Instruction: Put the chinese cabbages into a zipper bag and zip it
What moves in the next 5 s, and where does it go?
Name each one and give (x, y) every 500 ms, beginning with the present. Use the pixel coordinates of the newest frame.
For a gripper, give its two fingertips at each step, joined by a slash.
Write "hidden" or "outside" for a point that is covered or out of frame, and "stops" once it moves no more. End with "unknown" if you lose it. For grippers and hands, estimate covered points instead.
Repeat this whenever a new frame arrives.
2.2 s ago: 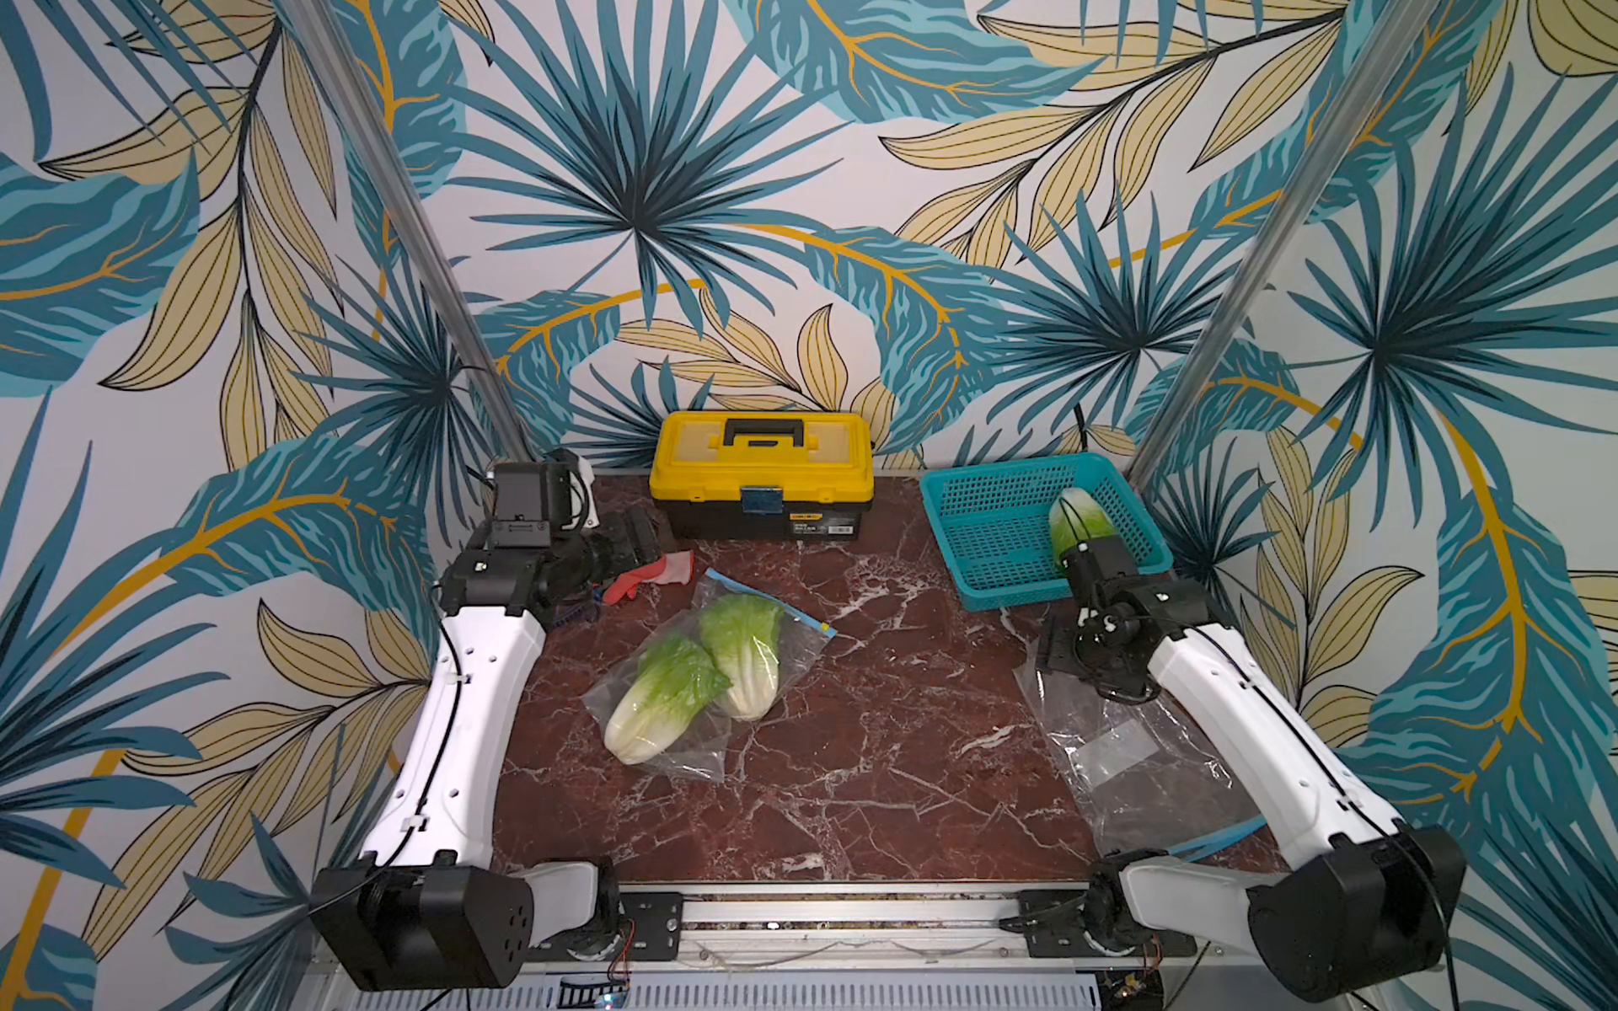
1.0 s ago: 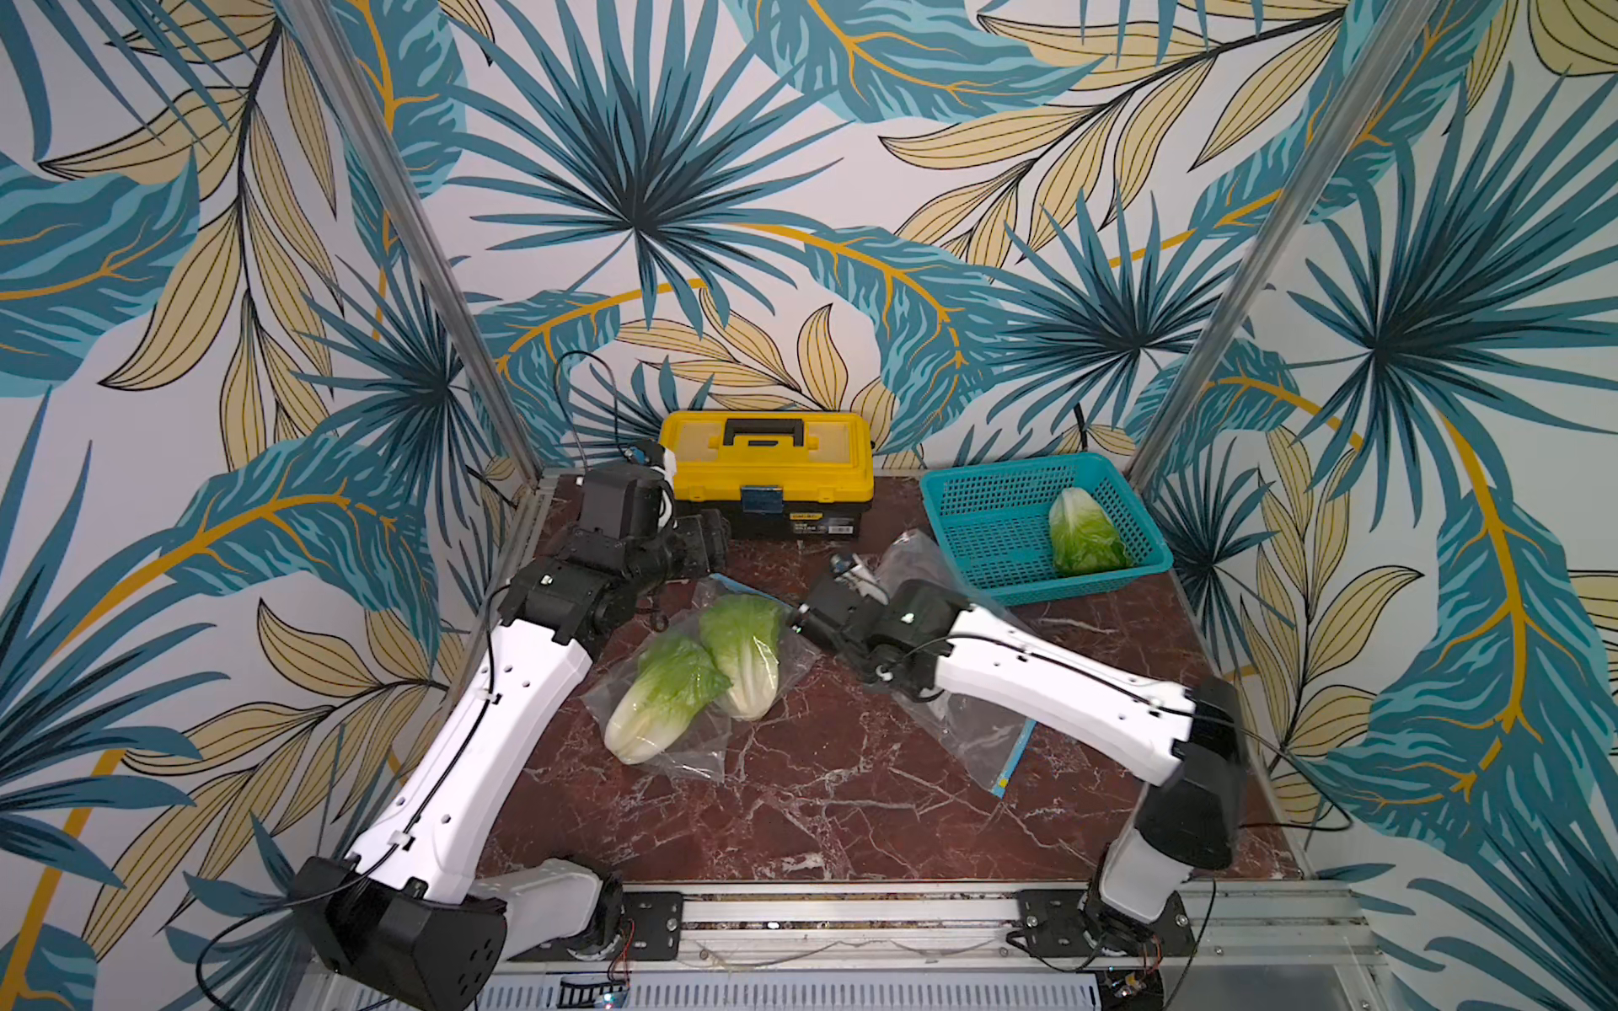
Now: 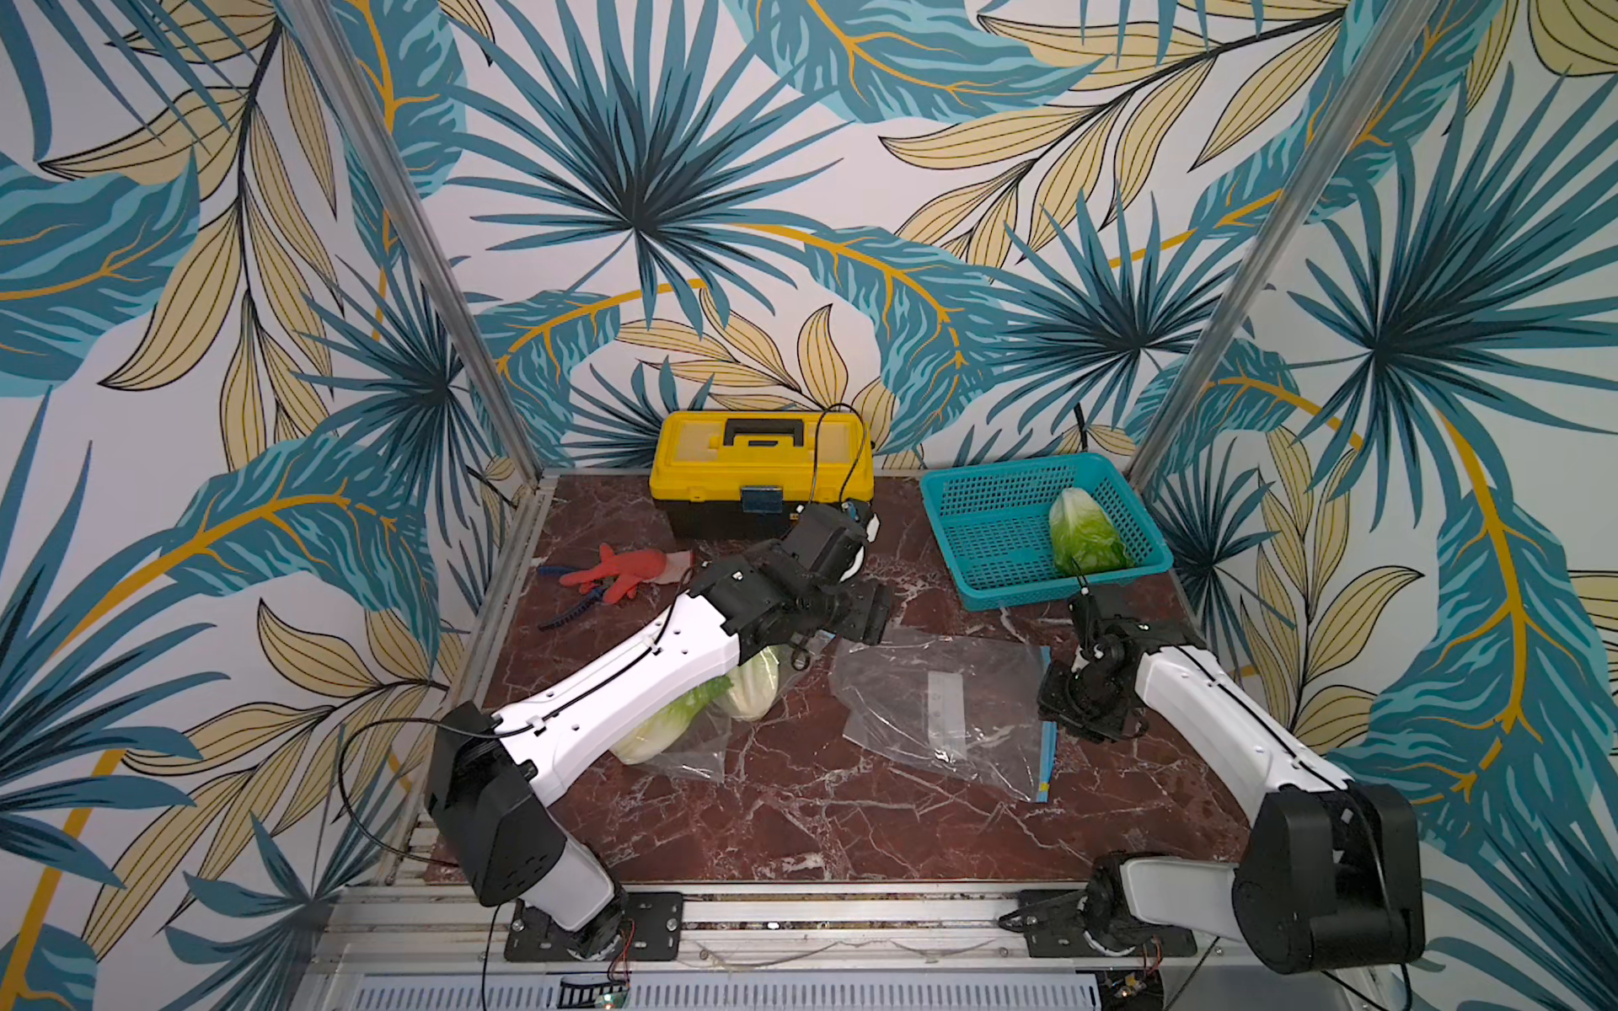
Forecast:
clear zipper bag: (943, 705) (941, 705) (930, 647) (941, 576) (939, 574) (932, 577) (926, 580) (915, 585) stops
robot's left gripper: (836, 590)/(889, 608) (847, 595)/(896, 611) (879, 595)/(925, 617) (928, 589)/(982, 613) (904, 595)/(954, 618) (901, 583)/(950, 609) (911, 594)/(938, 607) (919, 601)/(920, 601) stops
robot's right gripper: (1041, 717)/(1065, 729) (1027, 725)/(1034, 729) (998, 617)/(998, 617) (962, 556)/(962, 556) (951, 560)/(951, 560) (945, 562)/(945, 563) (935, 566)/(936, 566) (954, 528)/(969, 551) (1078, 530)/(1131, 553) (1084, 528)/(1137, 541) (1059, 533)/(1103, 547)

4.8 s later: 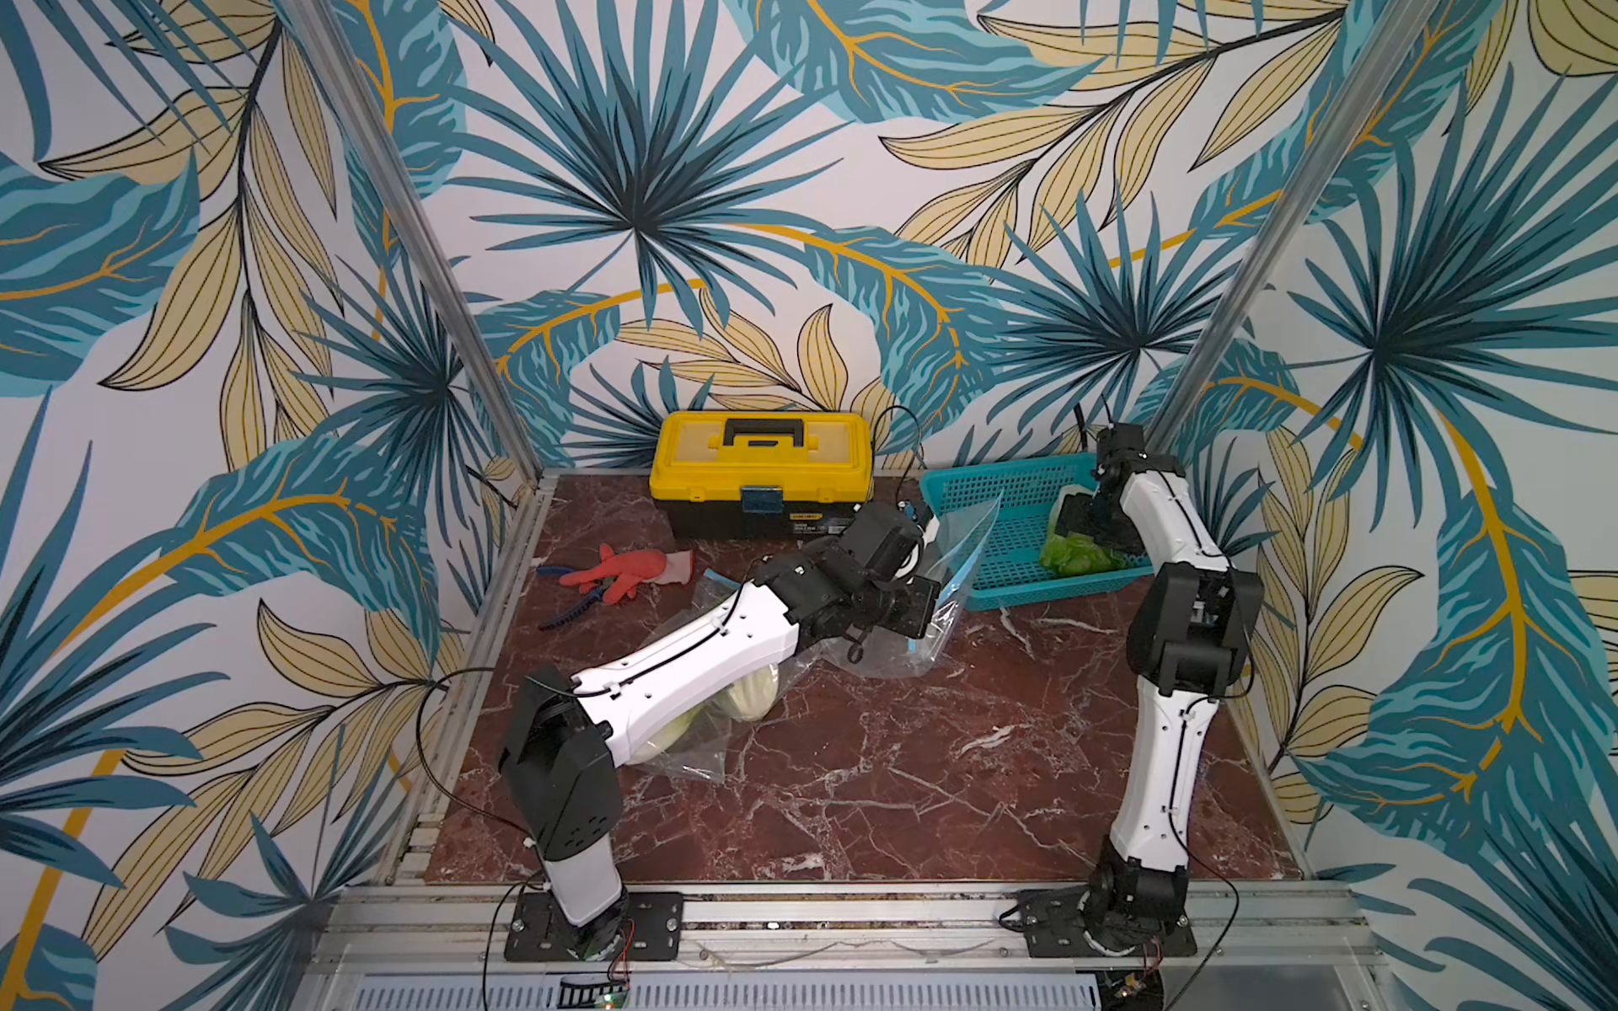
clear zipper bag: (920, 594) (920, 594) (918, 594) (906, 589) (919, 627) (921, 638) (903, 647) (893, 631) (907, 594) stops
chinese cabbage: (1077, 533) (1072, 528) (1060, 483) (1000, 537) (973, 696) (969, 737) (946, 720) (938, 674) (954, 632) stops
robot's left gripper: (928, 602)/(929, 602) (926, 605)/(927, 605) (921, 603)/(921, 603) (935, 589)/(936, 590) (898, 637)/(898, 638) (917, 619)/(918, 620) (918, 663)/(918, 663) (915, 667)/(915, 668) (901, 656)/(901, 656) (920, 663)/(921, 663) (928, 656)/(929, 657)
robot's right gripper: (1069, 534)/(1119, 547) (1068, 537)/(1086, 544) (1065, 500)/(1073, 504) (1014, 555)/(1019, 559) (985, 711)/(990, 717) (992, 755)/(998, 760) (953, 731)/(957, 737) (948, 667)/(949, 676) (970, 628)/(971, 635) (965, 623)/(966, 631) (974, 640)/(977, 647)

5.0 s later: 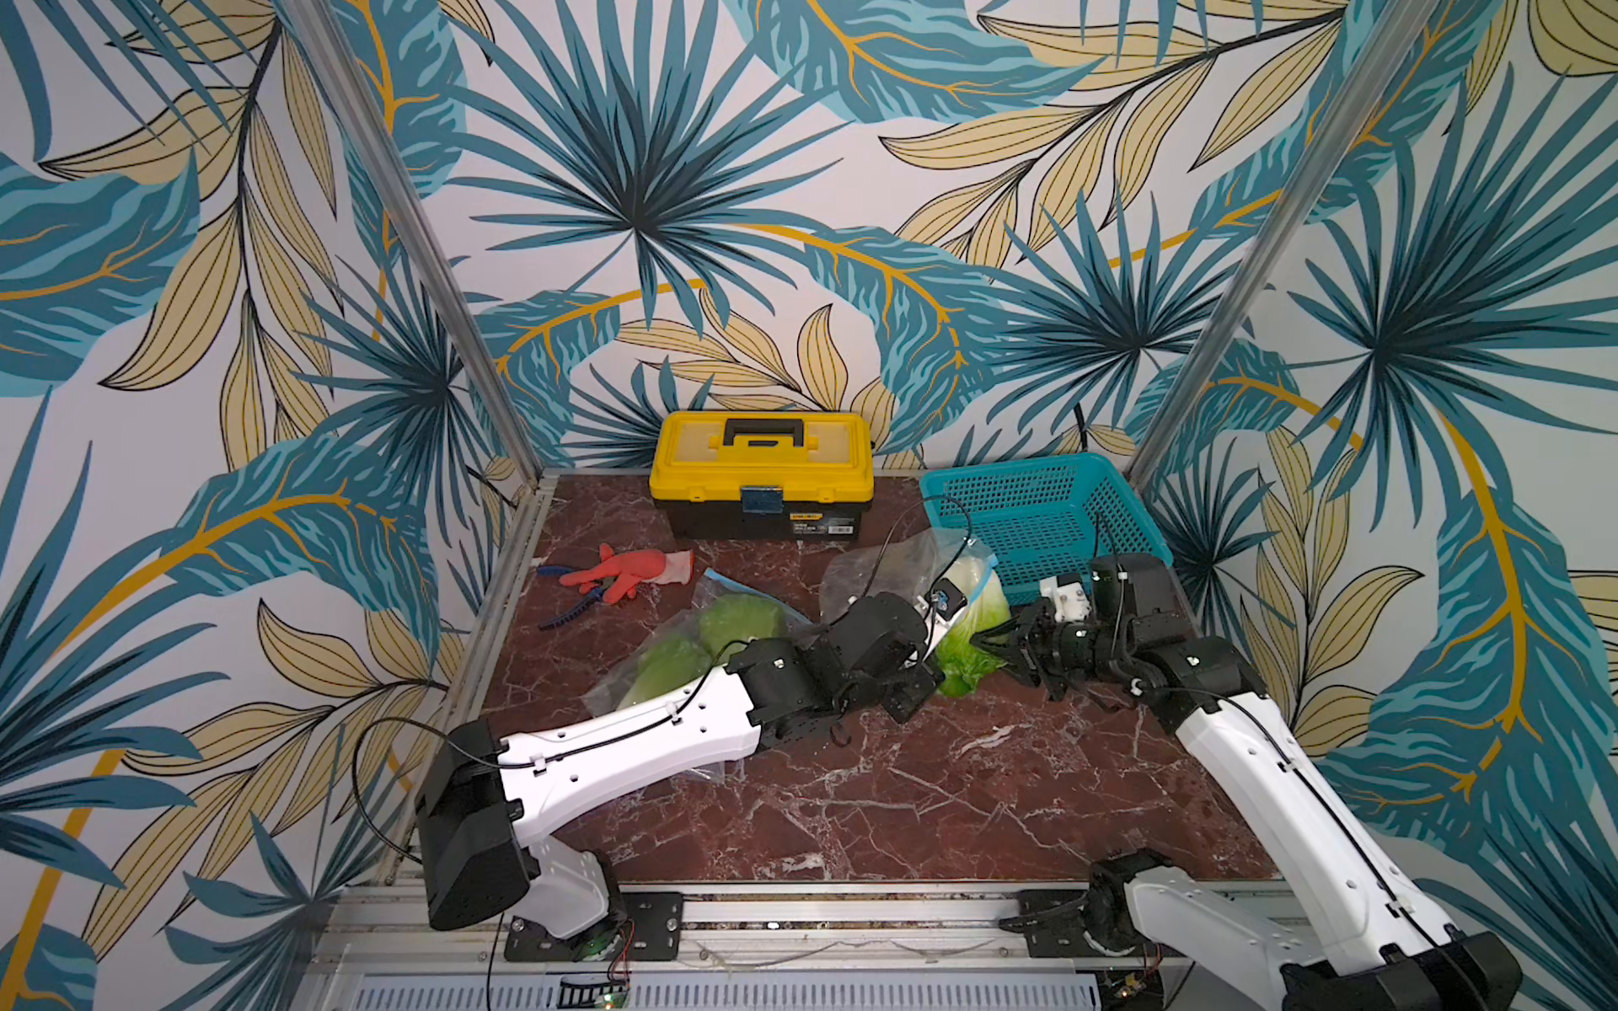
clear zipper bag: (905, 589) (908, 607) (904, 627) (898, 630) (898, 634) (886, 621) (890, 614) (900, 609) (912, 602) stops
chinese cabbage: (963, 624) (968, 637) (954, 685) (937, 678) (930, 693) (910, 665) (925, 639) (935, 632) stops
robot's left gripper: (932, 655)/(932, 656) (948, 673)/(949, 673) (936, 668)/(936, 669) (928, 696)/(929, 697) (934, 685)/(934, 686) (931, 673)/(932, 674) (927, 681)/(927, 682) (918, 678)/(926, 689) (849, 617)/(882, 642) (858, 620)/(876, 620) (879, 639)/(899, 630)
robot's right gripper: (974, 640)/(978, 647) (976, 651)/(982, 655) (950, 679)/(956, 683) (949, 672)/(954, 677) (932, 686)/(938, 690) (914, 668)/(920, 673) (931, 640)/(933, 647) (946, 633)/(947, 640) stops

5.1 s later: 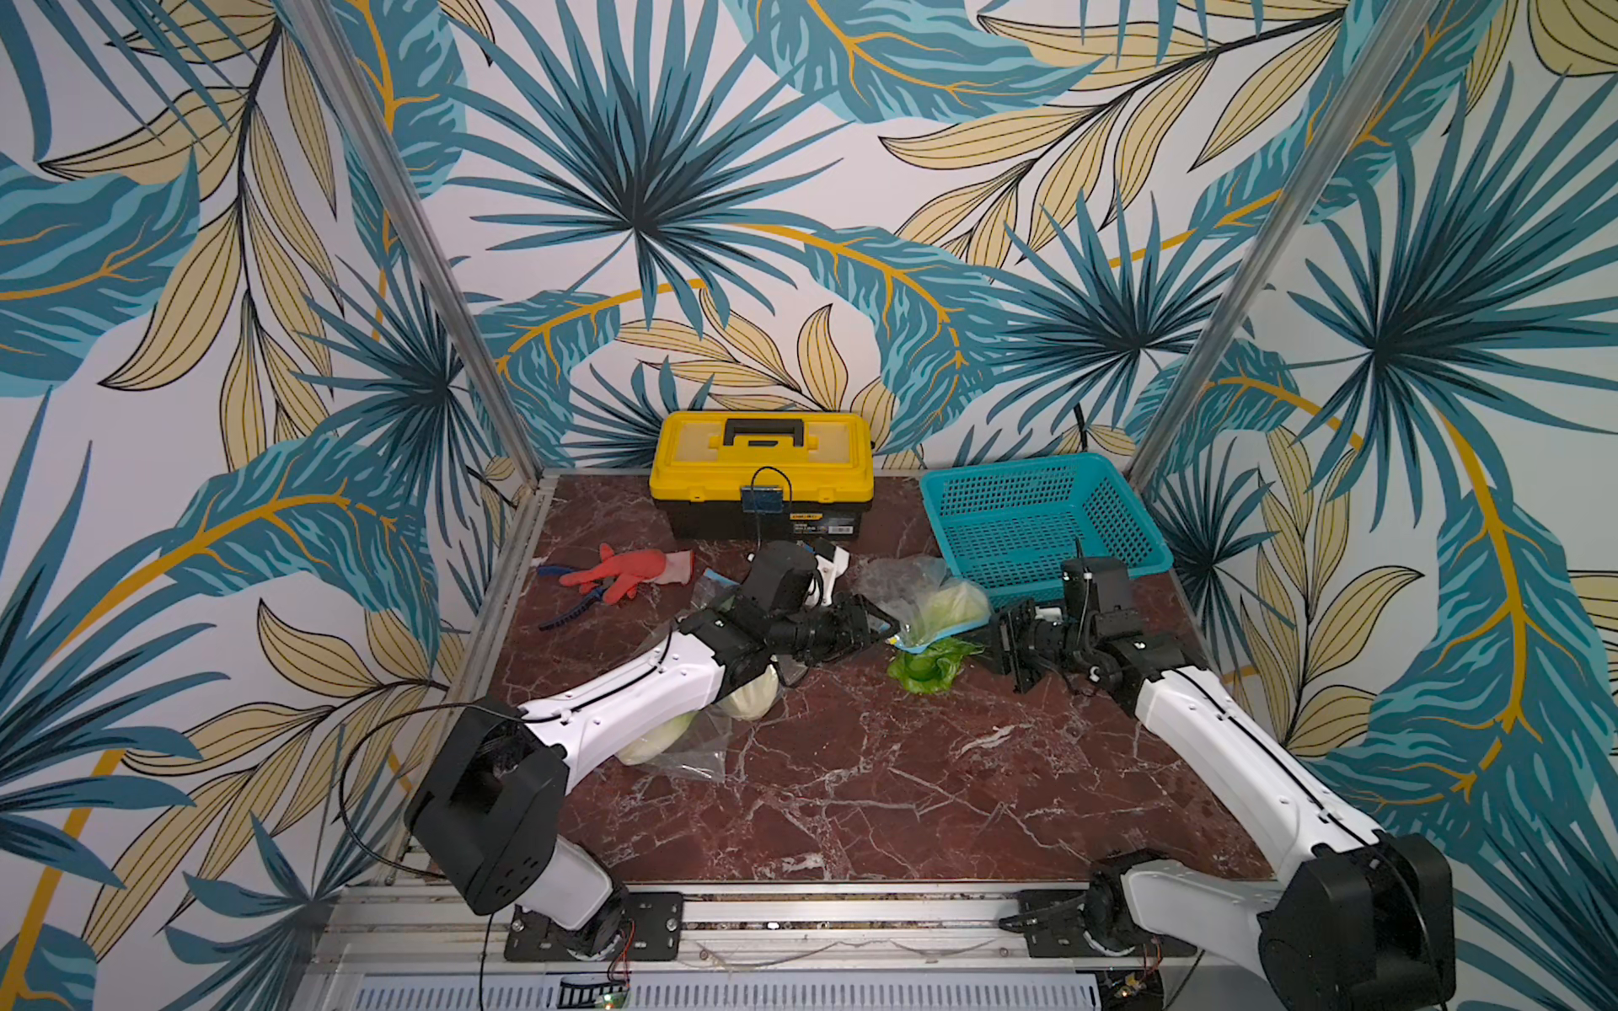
clear zipper bag: (915, 602) (915, 602) (905, 602) (913, 587) (911, 582) (905, 579) (920, 548) (902, 585) (879, 598) (870, 591) (860, 586)
chinese cabbage: (938, 634) (938, 637) (935, 634) (944, 603) (940, 592) (933, 586) (951, 563) (930, 610) (902, 645) (890, 652) (882, 647)
robot's left gripper: (880, 637)/(899, 627) (888, 631)/(901, 623) (883, 643)/(883, 642) (907, 622)/(907, 621) (883, 596)/(883, 596) (890, 617)/(890, 617) (932, 557)/(932, 556) (903, 571)/(904, 570) (887, 576)/(887, 576) (888, 584)/(888, 583) (885, 591)/(885, 590)
robot's right gripper: (955, 637)/(956, 644) (955, 640)/(956, 648) (954, 634)/(953, 641) (954, 594)/(952, 601) (952, 570)/(950, 577) (947, 571)/(945, 578) (988, 524)/(991, 549) (953, 545)/(971, 576) (979, 561)/(1007, 586) (951, 685)/(993, 682) (881, 673)/(922, 692)

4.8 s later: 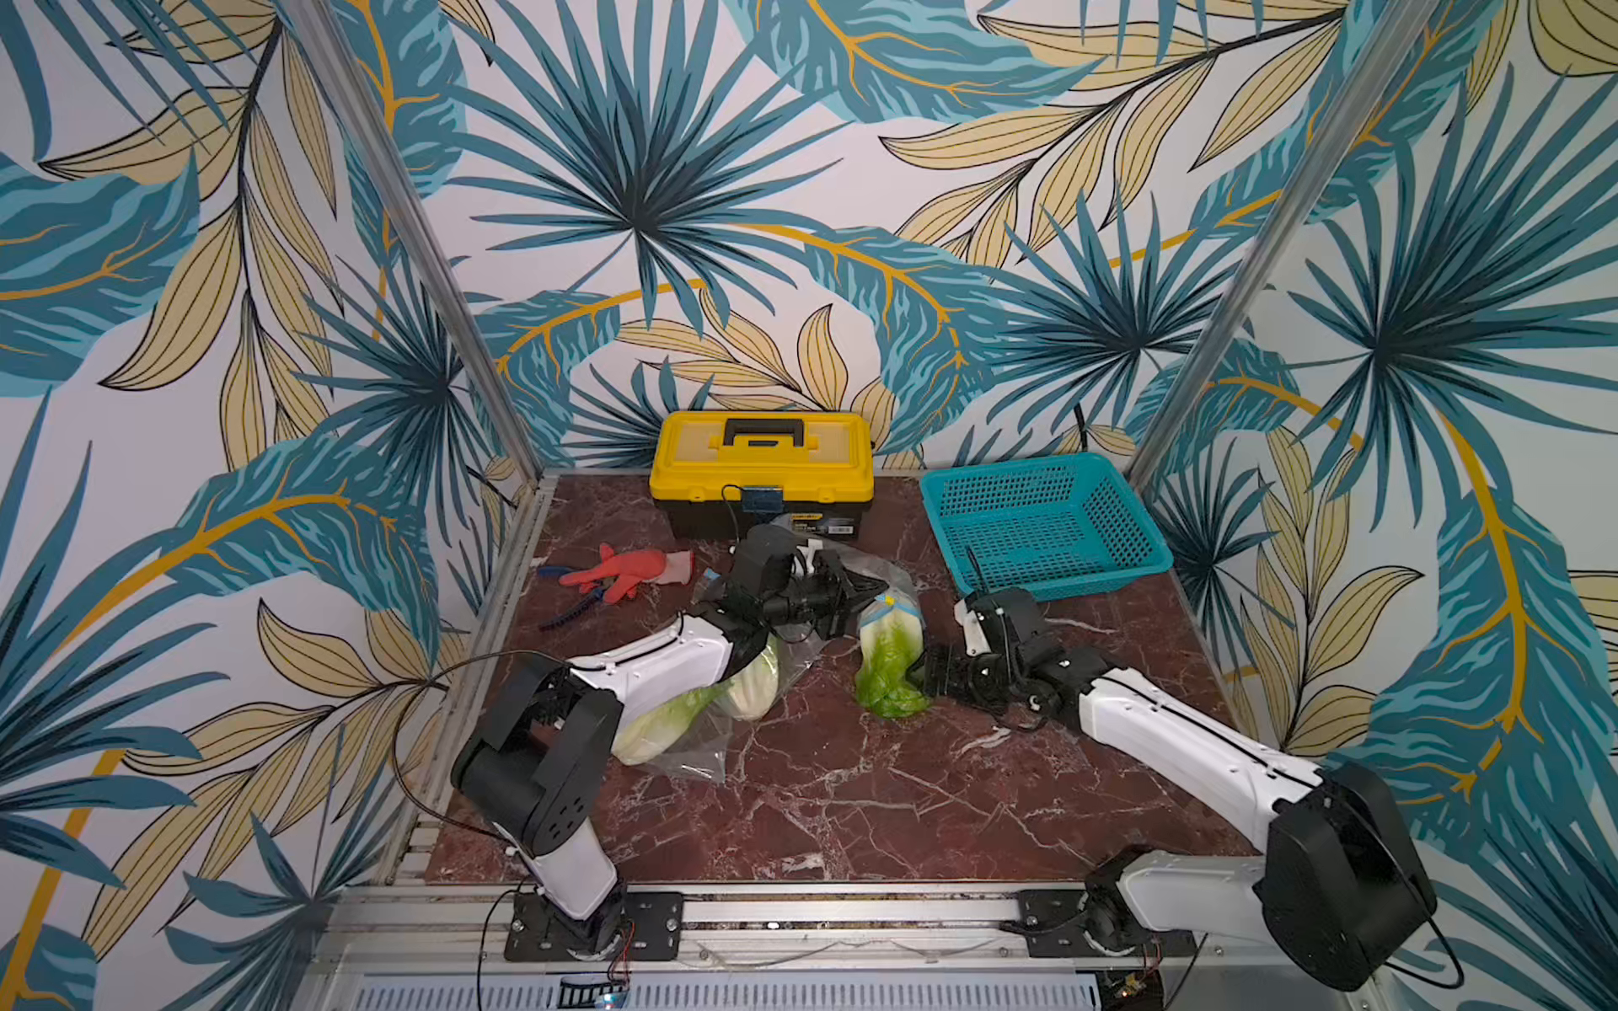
clear zipper bag: (870, 591) (844, 579) (859, 552) (874, 526) (882, 509) (882, 506) (945, 510) (984, 521) (993, 521) (980, 504) (966, 490)
chinese cabbage: (890, 655) (870, 634) (895, 586) (920, 538) (925, 531) (923, 533) (956, 556) (981, 559) (990, 553) (979, 536) (966, 523)
robot's left gripper: (886, 587)/(887, 586) (879, 609)/(879, 609) (871, 626)/(871, 625) (898, 593)/(899, 592) (877, 582)/(877, 581) (856, 564)/(856, 564) (863, 548)/(885, 546) (908, 608)/(931, 612) (962, 600)/(989, 604) (998, 626)/(1020, 630) (975, 605)/(1005, 614)
robot's right gripper: (908, 675)/(949, 688) (876, 666)/(895, 677) (901, 645)/(904, 645) (923, 570)/(924, 572) (935, 559)/(935, 562) (940, 550)/(940, 552) (984, 567)/(982, 571) (1010, 591)/(1008, 595) (1013, 584)/(1011, 587) (1000, 561)/(998, 564) (986, 547)/(984, 551)

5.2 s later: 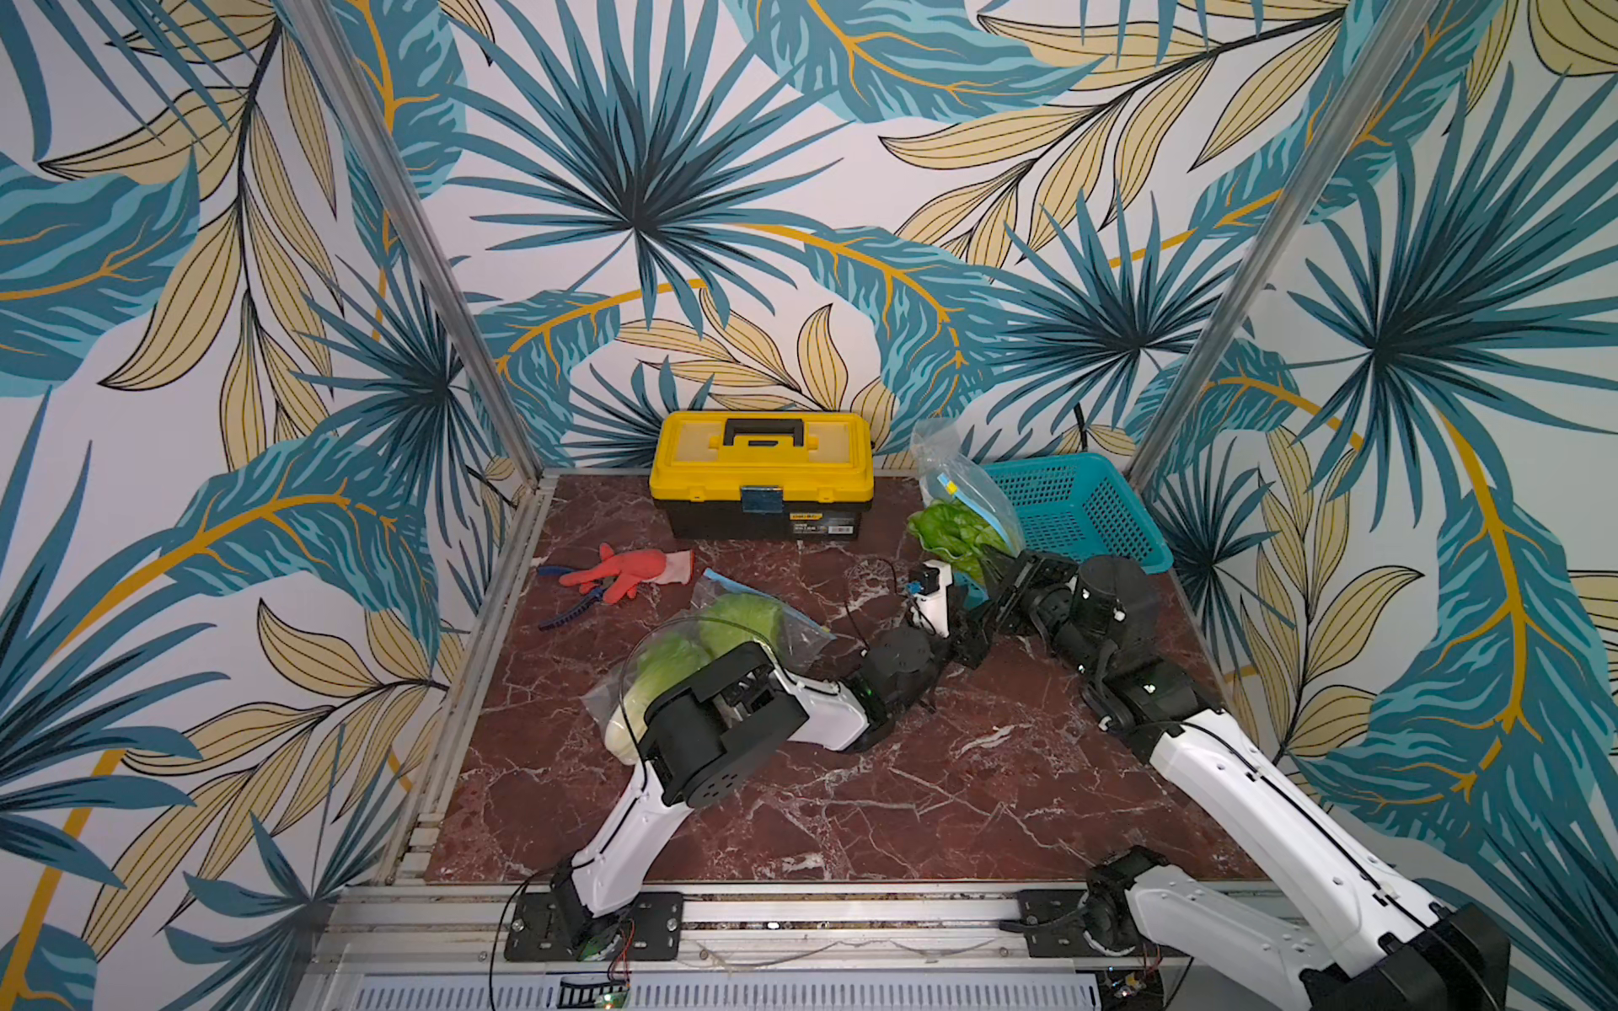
clear zipper bag: (963, 490) (963, 484) (963, 481) (951, 520) (924, 544) (900, 570) (864, 647) (863, 647) (867, 642) (879, 618) (936, 616)
chinese cabbage: (963, 523) (961, 519) (961, 518) (950, 539) (913, 539) (880, 570) (865, 667) (864, 667) (863, 663) (866, 642) (904, 630)
robot's left gripper: (970, 589)/(1000, 599) (980, 587)/(992, 592) (987, 586)/(994, 589) (927, 603)/(927, 603) (880, 577)/(881, 578) (891, 460)/(891, 461) (888, 549)/(888, 550) (877, 544)/(877, 544) (887, 537)/(887, 537) (840, 521)/(881, 522) (797, 529)/(830, 522)
robot's right gripper: (984, 548)/(982, 551) (982, 547)/(979, 550) (982, 547)/(980, 550) (998, 524)/(981, 554) (995, 494)/(996, 535) (1002, 506)/(1025, 530) (934, 585)/(968, 589) (900, 586)/(941, 583) (867, 589)/(912, 586) (879, 571)/(879, 571) (971, 585)/(971, 585)

